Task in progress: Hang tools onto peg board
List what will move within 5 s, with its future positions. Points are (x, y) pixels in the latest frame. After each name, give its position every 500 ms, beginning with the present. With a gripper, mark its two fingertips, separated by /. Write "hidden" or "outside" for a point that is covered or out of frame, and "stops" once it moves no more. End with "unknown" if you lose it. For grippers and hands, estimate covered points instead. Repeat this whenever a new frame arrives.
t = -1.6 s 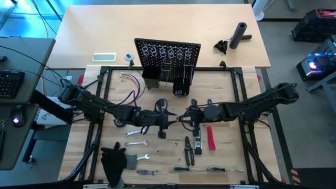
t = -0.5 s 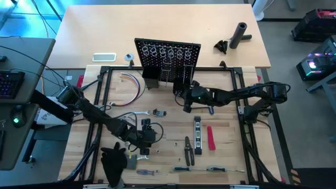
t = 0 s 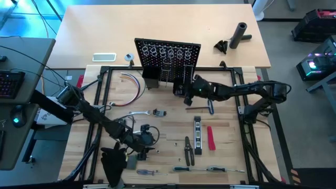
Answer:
small silver bolt: (158, 151) (158, 151) (158, 151) (158, 151) (158, 151) hidden hidden hidden hidden (177, 110) (179, 109)
robot's left gripper: (155, 141)/(155, 148) (157, 148)/(156, 155) (159, 147)/(157, 153) (158, 148)/(157, 154) (159, 149)/(158, 155) (159, 149)/(158, 152) (160, 147)/(160, 149) (164, 137)/(164, 138) (169, 120)/(170, 122) (177, 109)/(177, 111) (179, 107)/(179, 109)
robot's right gripper: (181, 89)/(182, 87) (182, 89)/(182, 87) (181, 89)/(182, 87) (180, 90)/(183, 86) (180, 91)/(182, 86) (180, 92)/(182, 87) (181, 95)/(183, 90) (186, 93)/(189, 88) (187, 107)/(187, 101) (184, 116)/(185, 109) (181, 110)/(183, 103)

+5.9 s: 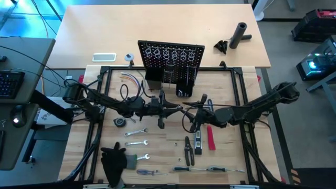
small silver bolt: (182, 108) (182, 108) (182, 108) (182, 108) (182, 108) (183, 108) (184, 104) (180, 92) hidden hidden (180, 93)
robot's left gripper: (180, 107)/(180, 109) (180, 106)/(180, 108) (180, 107)/(180, 109) (180, 107)/(180, 109) (180, 107)/(180, 109) (180, 108)/(181, 111) (175, 105)/(176, 112) (168, 115)/(168, 123) (165, 121)/(165, 129) (163, 123)/(163, 131) (161, 125)/(161, 132)
robot's right gripper: (180, 110)/(182, 103) (180, 110)/(182, 106) (180, 109)/(181, 106) (180, 110)/(181, 107) (179, 109)/(180, 106) (180, 108)/(181, 106) (187, 105)/(188, 103) (185, 96)/(186, 95) (185, 91)/(186, 88) (184, 92)/(186, 88) (182, 117)/(182, 112)

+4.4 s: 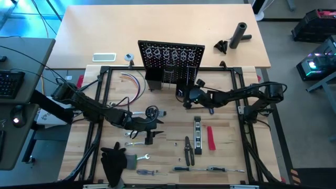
small silver bolt: (176, 144) (176, 144) (176, 144) (176, 144) (176, 144) (176, 144) (176, 144) (176, 144) (176, 144) (175, 144) (173, 136)
robot's left gripper: (164, 123)/(163, 131) (162, 124)/(162, 132) (161, 125)/(161, 133) (161, 127)/(161, 134) (160, 129)/(160, 137) (160, 129)/(160, 137) (160, 129)/(160, 137) (160, 129)/(160, 137) (160, 129)/(160, 137) (160, 129)/(160, 136) (165, 129)/(165, 137)
robot's right gripper: (184, 91)/(186, 88) (183, 107)/(185, 102) (181, 144)/(180, 138) (178, 148)/(176, 143) (175, 148)/(174, 143) (176, 148)/(174, 143) (179, 149)/(176, 142) (179, 149)/(175, 142) (177, 150)/(174, 144) (177, 149)/(175, 147) (175, 140)/(174, 136)

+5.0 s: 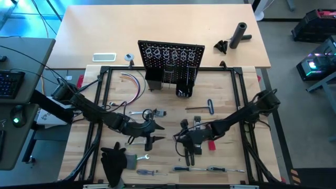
small silver bolt: (173, 136) (174, 132) (175, 130) (175, 130) (176, 130) (177, 125) (180, 116) (185, 104) hidden hidden hidden
robot's left gripper: (165, 129)/(165, 137) (174, 131)/(174, 137) (176, 129)/(176, 134) (177, 129)/(177, 132) (177, 129)/(177, 131) (177, 125)/(177, 127) (178, 111)/(179, 113) (186, 102)/(186, 104) (186, 93)/(187, 94) (185, 92)/(187, 97) (186, 105)/(187, 111)
robot's right gripper: (175, 140)/(174, 136) (174, 134)/(174, 131) (175, 132)/(174, 129) (174, 132)/(174, 129) (175, 132)/(174, 128) (178, 127)/(179, 123) (190, 125)/(191, 120) (194, 128)/(195, 122) (197, 130)/(199, 125) (197, 130)/(199, 124) (192, 150)/(191, 144)

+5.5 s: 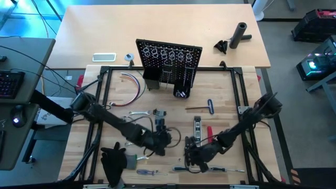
small silver bolt: (180, 159) (180, 159) (180, 159) (180, 159) hidden hidden hidden (178, 158) (184, 151) (184, 126) hidden
robot's left gripper: (171, 130)/(171, 137) (164, 142)/(166, 149) (166, 151)/(167, 158) (166, 152)/(168, 160) (167, 152)/(168, 159) (167, 152)/(168, 159) (167, 152)/(168, 159) (175, 154)/(176, 161) (187, 145)/(188, 153) (177, 143)/(179, 149) (170, 140)/(171, 147)
robot's right gripper: (186, 161)/(183, 155) (184, 164)/(182, 158) (183, 163)/(180, 157) (182, 164)/(179, 159) (179, 162)/(177, 158) (177, 164)/(175, 161) (177, 162)/(176, 161) (180, 161)/(179, 159) (185, 154)/(184, 151) (185, 124)/(185, 122) (180, 98)/(181, 97)

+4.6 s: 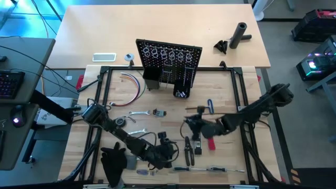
small silver bolt: (184, 121) hidden hidden hidden (181, 92) stops
robot's left gripper: (176, 143)/(177, 149) (170, 140)/(171, 146) (170, 142)/(171, 148) (169, 144)/(170, 150) (160, 159)/(160, 166) (158, 168)/(157, 175) (157, 166)/(157, 173) (158, 166)/(158, 172) (158, 166)/(158, 168) (164, 156)/(164, 158) (179, 140)/(179, 142)
robot's right gripper: (184, 119)/(184, 117) (180, 96)/(181, 94) (179, 91)/(179, 90) (179, 90)/(181, 85) (175, 106)/(177, 100) (175, 121)/(176, 115) (176, 124)/(176, 118) (177, 124)/(177, 118) (177, 125)/(177, 119) (178, 129)/(177, 123) (186, 138)/(185, 133)

